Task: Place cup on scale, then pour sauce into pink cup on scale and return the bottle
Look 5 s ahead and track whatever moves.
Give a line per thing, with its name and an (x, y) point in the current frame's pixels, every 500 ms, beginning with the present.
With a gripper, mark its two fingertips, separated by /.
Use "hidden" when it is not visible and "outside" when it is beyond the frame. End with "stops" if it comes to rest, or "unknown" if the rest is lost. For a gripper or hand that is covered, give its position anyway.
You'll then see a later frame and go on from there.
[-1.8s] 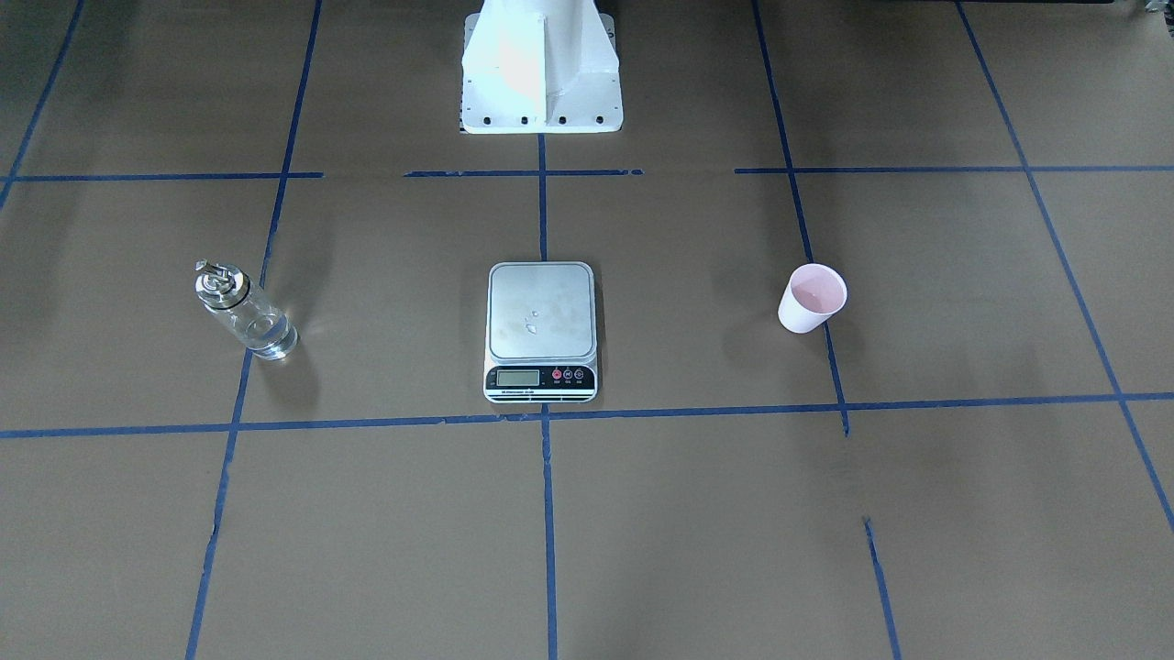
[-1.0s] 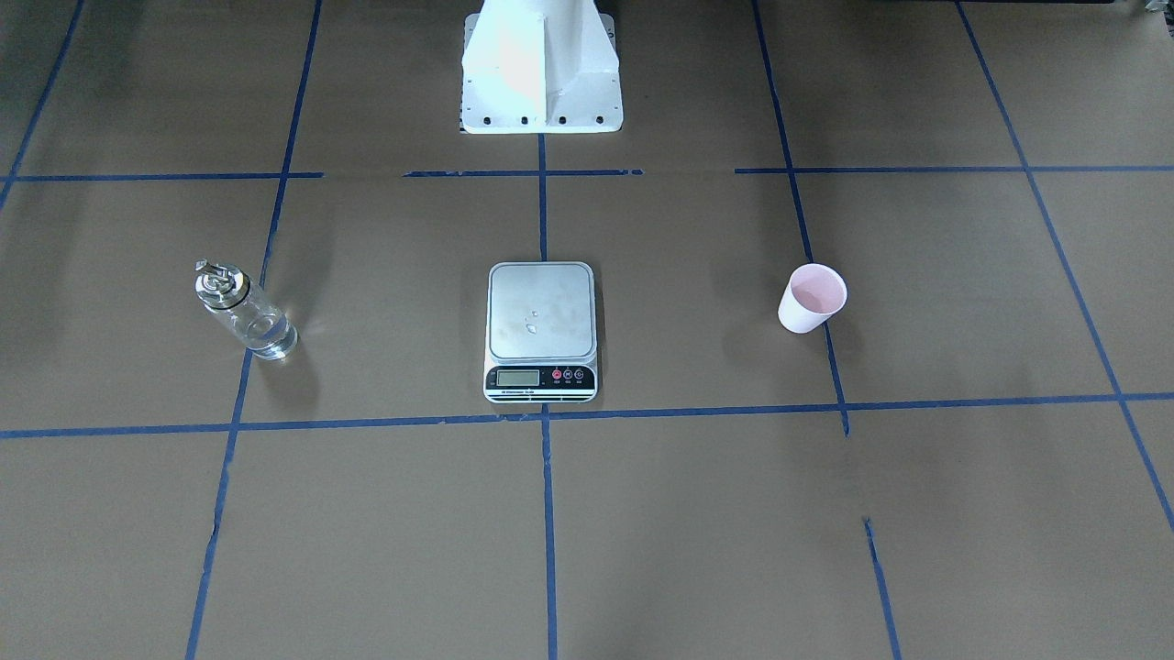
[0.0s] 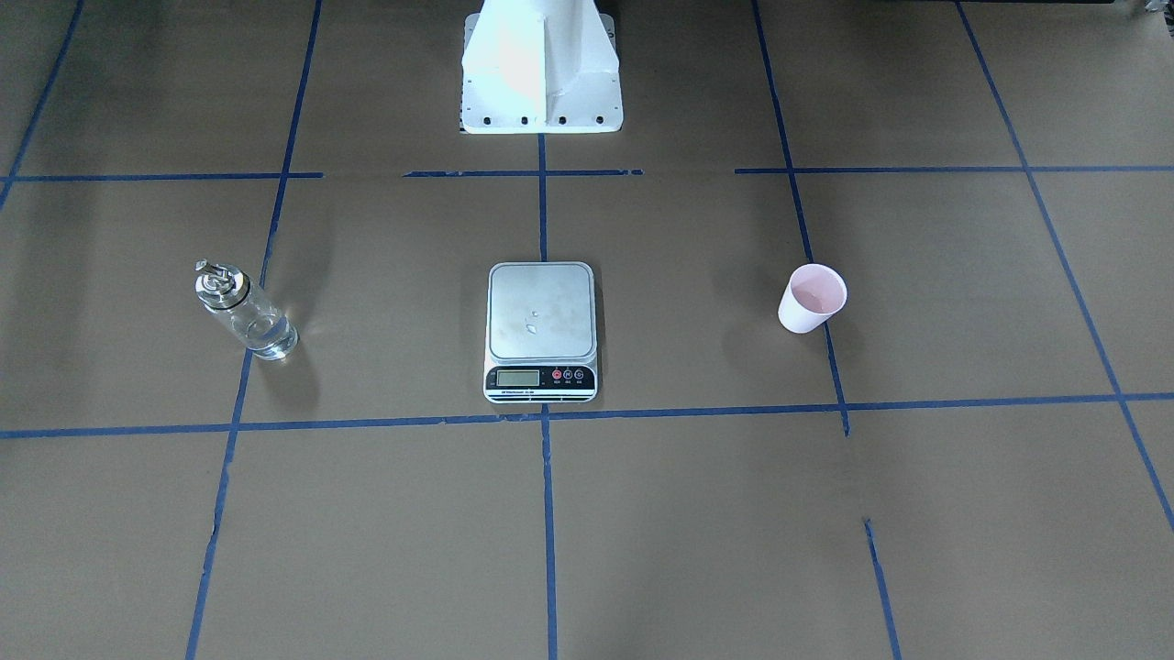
pink cup: (811, 299) (811, 299) (811, 299) (811, 299) (811, 299) (812, 298) (811, 293) (799, 281) (731, 279) (633, 282) (593, 292)
robot's left gripper: outside outside/(1116, 232) (997, 285)/(934, 270) (893, 302)/(847, 295) (867, 301)/(825, 295) (856, 299)/(822, 294) (845, 295)/(844, 295) (837, 285)/(835, 285) (766, 272)/(764, 272) (662, 276)/(660, 275) (605, 299)/(603, 299)

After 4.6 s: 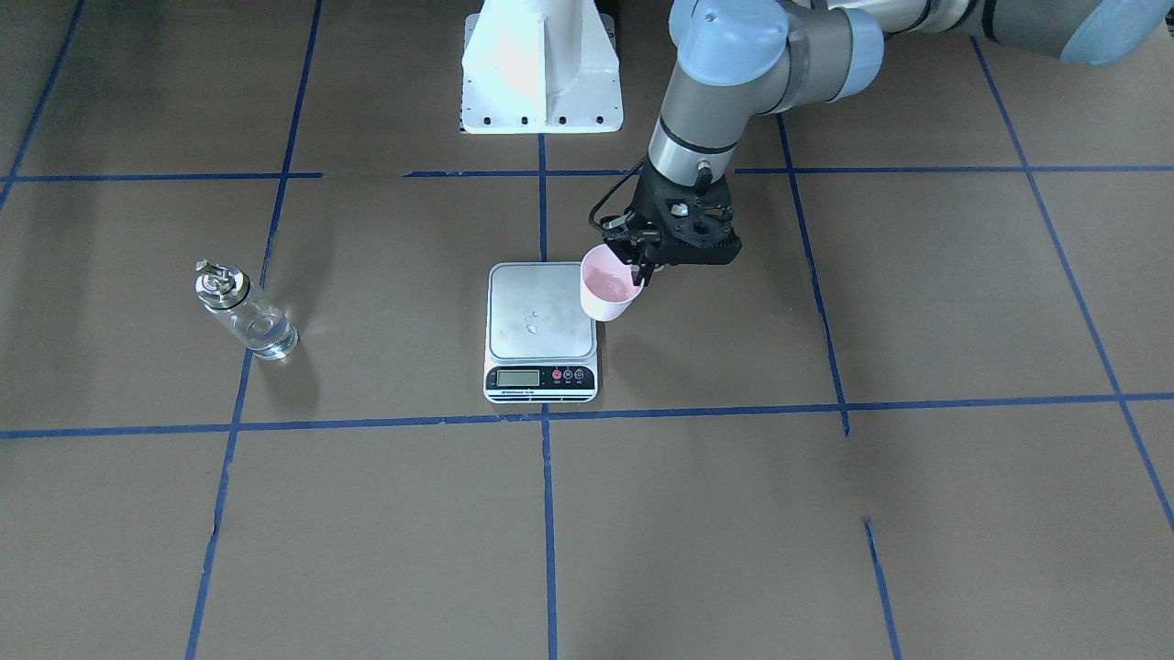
pink cup: (609, 282) (588, 296) (567, 309) (552, 319) stops
robot's left gripper: (640, 281)/(638, 281) (599, 307)/(597, 307) (588, 318)/(586, 318) (584, 314)/(581, 314) (601, 312)/(565, 313) (655, 284)/(586, 275) (817, 276)/(742, 256) (1046, 294)/(958, 274) (1161, 288)/(1066, 273) (1172, 286)/(1078, 272) (1172, 287)/(1078, 272)
robot's right gripper: outside outside outside outside outside outside outside outside (94, 177)/(16, 201) (177, 188)/(97, 209) (230, 212)/(152, 224)

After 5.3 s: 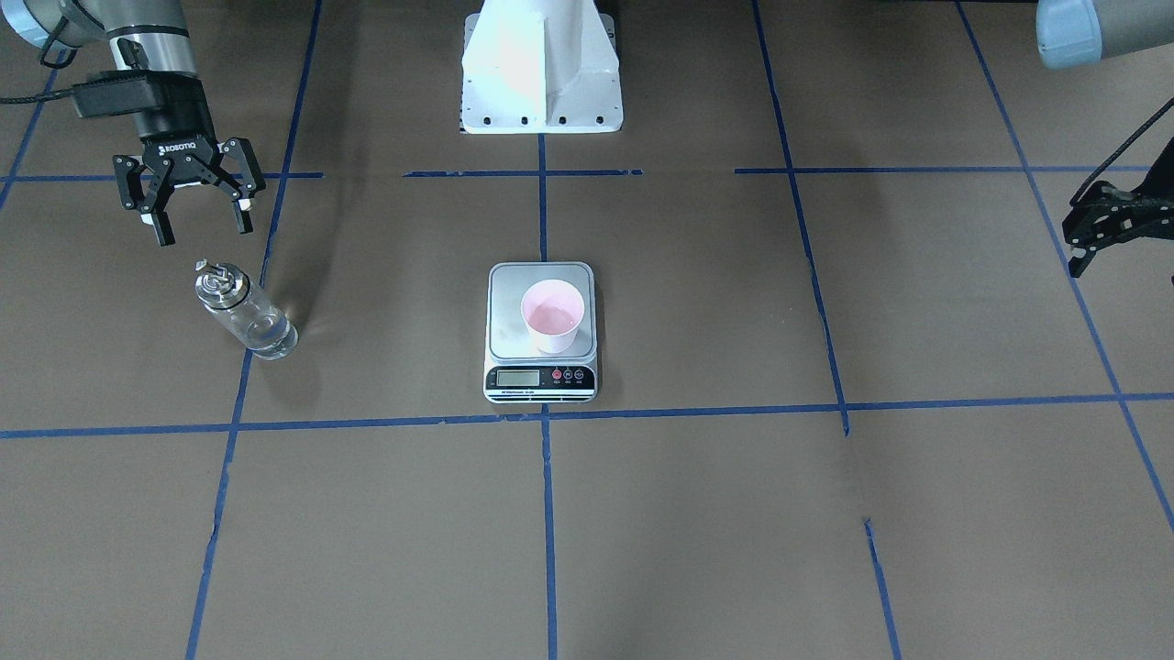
robot's left gripper: (1172, 286)/(1078, 272) (1172, 287)/(1077, 272) (1172, 287)/(1077, 273) (1172, 288)/(1077, 274) (1172, 287)/(1077, 273) (1172, 285)/(1077, 271) (1172, 284)/(1078, 270) (1172, 284)/(1078, 270) (1172, 284)/(1078, 270) outside/(1080, 270) outside/(1148, 261)
robot's right gripper: (244, 236)/(171, 247) (269, 263)/(197, 272) (287, 289)/(217, 296) (288, 304)/(217, 309) (275, 315)/(204, 318) (281, 324)/(210, 327) (280, 341)/(208, 342) (283, 350)/(232, 352) (284, 350)/(233, 352) (282, 340)/(227, 342) (288, 345)/(230, 342)

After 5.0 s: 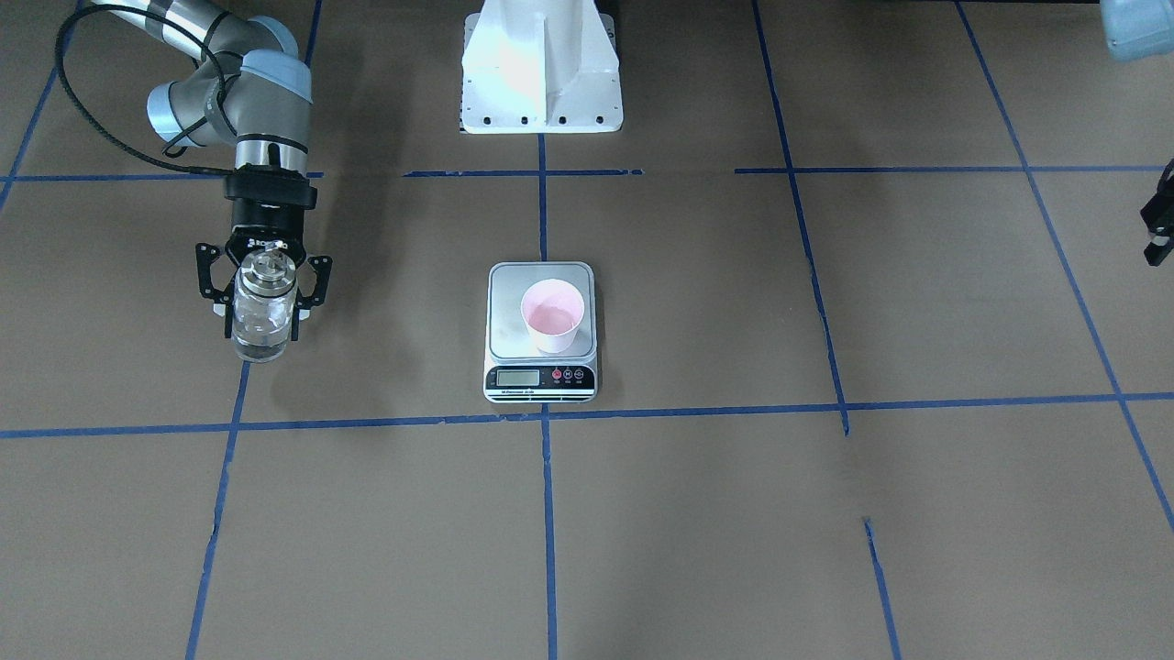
clear glass bottle with metal spout: (264, 304) (305, 291) (339, 280) (371, 271) (402, 262) (415, 265) (419, 274) (420, 282) (420, 290) (420, 297) (423, 299)
robot's left gripper: outside/(1156, 260) outside outside outside outside outside outside outside outside outside outside
robot's right gripper: (289, 344)/(232, 341) (321, 331)/(265, 323) (343, 326)/(292, 314) (357, 311)/(315, 296) (395, 291)/(362, 275) (404, 302)/(375, 287) (404, 310)/(377, 293) (405, 329)/(382, 312) (391, 338)/(371, 321) (393, 335)/(376, 317) (407, 332)/(393, 311)

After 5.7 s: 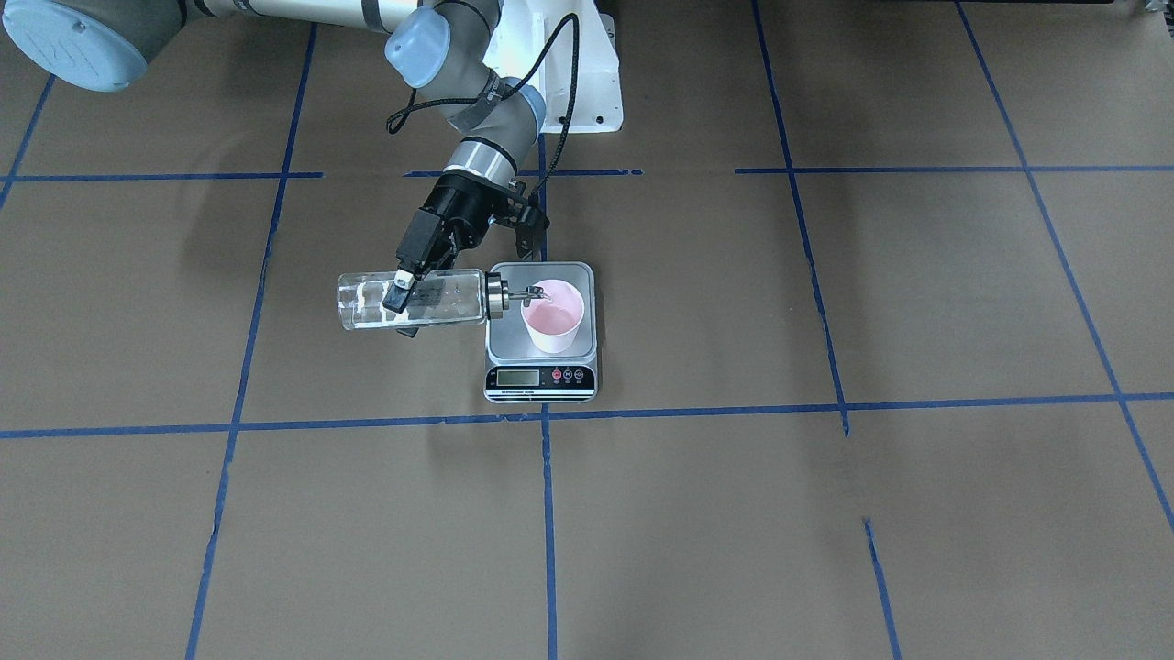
clear glass bottle with metal spout: (427, 299) (420, 304) (412, 309) (410, 310) (408, 307) (407, 301) (406, 295) (410, 264) (417, 225) (412, 198) (377, 200)
robot's right gripper: (404, 334)/(393, 312) (397, 341)/(387, 316) (388, 345)/(378, 320) (386, 346)/(376, 320) (387, 345)/(378, 319) (389, 344)/(379, 318) (386, 339)/(371, 311) (395, 312)/(372, 282) (411, 261)/(371, 235) (440, 233)/(388, 221) (440, 222)/(383, 223)

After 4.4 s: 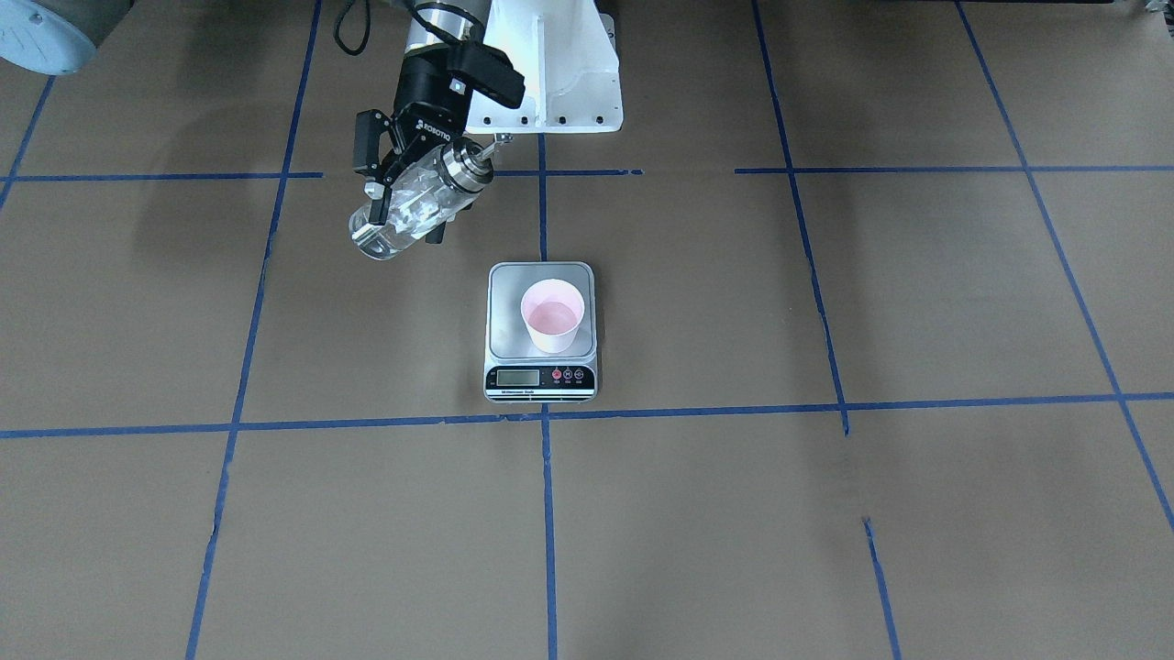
clear glass bottle with metal spout: (422, 198) (388, 199) (353, 201) (315, 213) (275, 250) (267, 263) (258, 276) (251, 286) (251, 288) (255, 291) (260, 295)
robot's right gripper: (431, 243)/(382, 226) (444, 223)/(387, 221) (417, 223)/(360, 230) (357, 253)/(303, 262) (305, 288)/(255, 298) (283, 307)/(232, 316) (286, 313)/(235, 321) (286, 319)/(236, 327) (285, 321)/(235, 328) (292, 323)/(242, 330) (312, 324)/(244, 334)

